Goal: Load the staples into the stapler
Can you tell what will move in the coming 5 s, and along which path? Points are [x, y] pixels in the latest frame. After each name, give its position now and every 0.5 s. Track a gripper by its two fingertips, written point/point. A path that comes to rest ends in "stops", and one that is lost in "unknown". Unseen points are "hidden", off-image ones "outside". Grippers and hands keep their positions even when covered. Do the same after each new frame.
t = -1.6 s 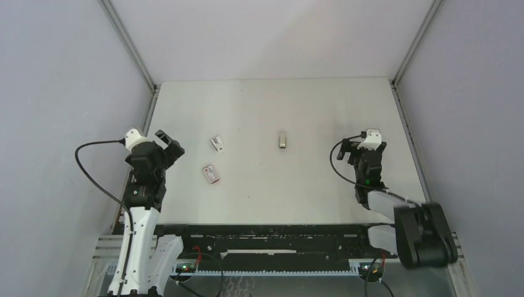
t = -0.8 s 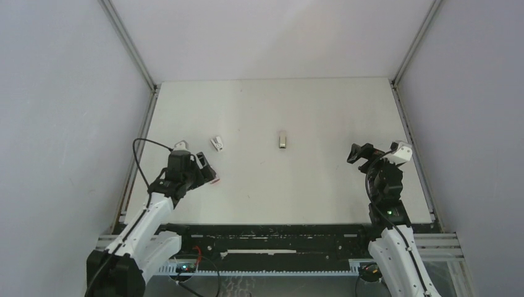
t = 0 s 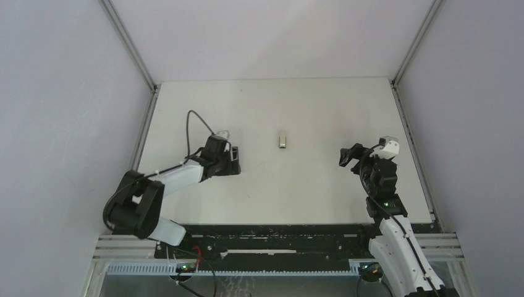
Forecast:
red and white staple box: hidden hidden hidden [239, 157] [240, 159] hidden hidden hidden [251, 163] [258, 170] [271, 182]
robot's left gripper: [225, 171]/[240, 170] [249, 161]/[264, 164] [235, 139]/[252, 141] [235, 151]/[250, 152] [236, 153]/[251, 156] [247, 171]/[261, 177] [244, 170]/[260, 174] [244, 169]/[261, 171] [246, 160]/[264, 162] [251, 158]/[260, 160] [268, 178]/[275, 184]
robot's right gripper: [342, 149]/[364, 155] [337, 153]/[359, 157] [334, 152]/[356, 156] [334, 151]/[356, 155] [333, 152]/[355, 154] [331, 152]/[353, 154] [330, 153]/[352, 155] [329, 155]/[351, 157] [329, 155]/[350, 157] [327, 156]/[349, 157] [313, 161]/[331, 162]

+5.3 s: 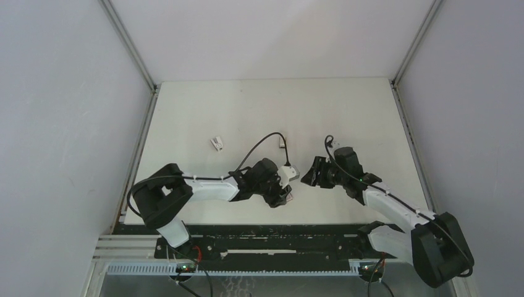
cardboard staple tray: hidden hidden hidden hidden hidden hidden hidden [292, 194] [296, 192] [300, 191] [302, 189]
robot's right gripper: [302, 180]/[310, 181] [295, 194]/[300, 194] [293, 195]/[296, 195] [291, 197]/[294, 197] [290, 197]/[291, 198] [291, 196]/[292, 196] [295, 195]/[296, 195] [299, 194]/[299, 194] [303, 192]/[303, 192] [309, 189]/[309, 189] [312, 186]/[313, 186]

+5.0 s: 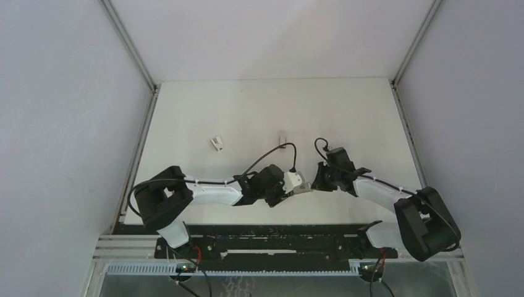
white mini stapler: [217, 144] [217, 144] hidden [217, 144] [218, 145] [216, 146] hidden hidden hidden hidden [283, 174]
robot's left gripper: [278, 190]/[282, 198] [262, 183]/[272, 198] [221, 149]/[240, 148] [210, 147]/[225, 140] [210, 144]/[224, 138] [216, 144]/[218, 143] [249, 146]/[254, 148] [276, 169]/[279, 173] [279, 172]/[282, 177] [279, 173]/[282, 178] [274, 168]/[286, 185]
robot's right gripper: [312, 186]/[313, 186] [313, 184]/[319, 185] [312, 170]/[326, 172] [311, 167]/[327, 168] [310, 168]/[326, 168] [311, 168]/[326, 168] [306, 169]/[319, 167] [300, 173]/[308, 172] [285, 171]/[290, 169] [283, 173]/[286, 172] [284, 173]/[284, 173]

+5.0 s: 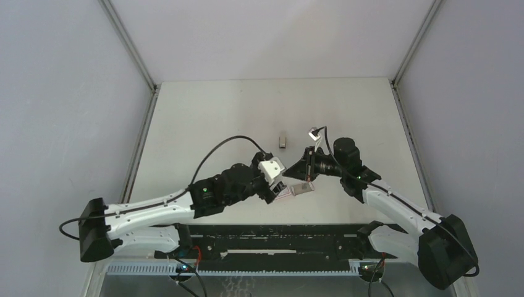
white mini stapler: [283, 174] [283, 176] [285, 177] [285, 177] [283, 178] [281, 178] [276, 176] [268, 173] [261, 171] [253, 158] [251, 158]
robot's left gripper: [273, 166]/[286, 184] [267, 158]/[280, 165] [277, 169]/[287, 173] [276, 170]/[283, 172] [278, 171]/[280, 172] [277, 172]/[277, 172] [268, 167]/[268, 167] [254, 165]/[254, 165] [246, 164]/[246, 164] [237, 155]/[237, 155] [236, 156]/[236, 156]
robot's right gripper: [284, 173]/[285, 173] [287, 179]/[288, 177] [285, 177]/[287, 175] [285, 177]/[286, 175] [285, 177]/[286, 175] [283, 177]/[285, 175] [282, 177]/[284, 175] [278, 178]/[279, 176] [276, 179]/[278, 177] [277, 176]/[284, 170] [292, 163]/[302, 157]

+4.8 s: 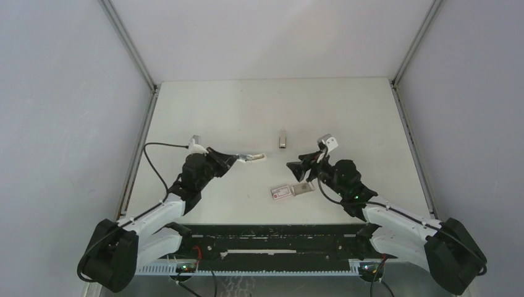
beige mini stapler: [282, 139] [282, 139] [282, 139] [282, 139] [282, 139] [282, 139] [283, 140] [283, 140] [282, 139] [272, 162] [266, 173]
robot's left gripper: [236, 156]/[236, 156] [236, 159]/[236, 159] [236, 161]/[236, 161] [227, 169]/[232, 164] [203, 153]/[219, 144] [182, 145]/[204, 140] [177, 147]/[198, 142] [178, 147]/[199, 142] [190, 148]/[207, 144] [242, 154]/[252, 153] [255, 166]/[259, 165]
robot's right gripper: [287, 163]/[298, 157] [293, 165]/[303, 160] [296, 162]/[307, 158] [299, 161]/[310, 158] [296, 136]/[310, 136] [275, 129]/[288, 129] [279, 137]/[289, 136] [281, 137]/[285, 137] [282, 136]/[286, 134] [275, 170]/[277, 166] [267, 174]/[268, 170]

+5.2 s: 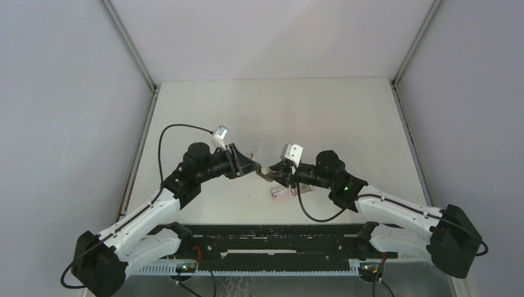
beige mini stapler: [265, 173] [265, 172] [264, 171] [260, 170] [253, 170] [251, 175] [253, 175] [255, 174] [252, 174] [247, 175] [243, 176]
robot's left gripper: [256, 166]/[260, 165] [258, 168]/[260, 167] [259, 169]/[259, 169] [246, 164]/[246, 164] [238, 169]/[238, 169] [237, 174]/[237, 174] [241, 175]/[241, 175] [243, 174]/[244, 173] [238, 178]/[242, 174] [228, 181]/[233, 178] [231, 179]/[231, 179]
robot's right gripper: [266, 174]/[267, 169] [266, 173]/[267, 168] [267, 173]/[268, 168] [279, 170]/[280, 168] [284, 167]/[292, 160] [291, 164]/[300, 158] [296, 161]/[304, 156] [298, 159]/[307, 155] [301, 157]/[310, 153] stops

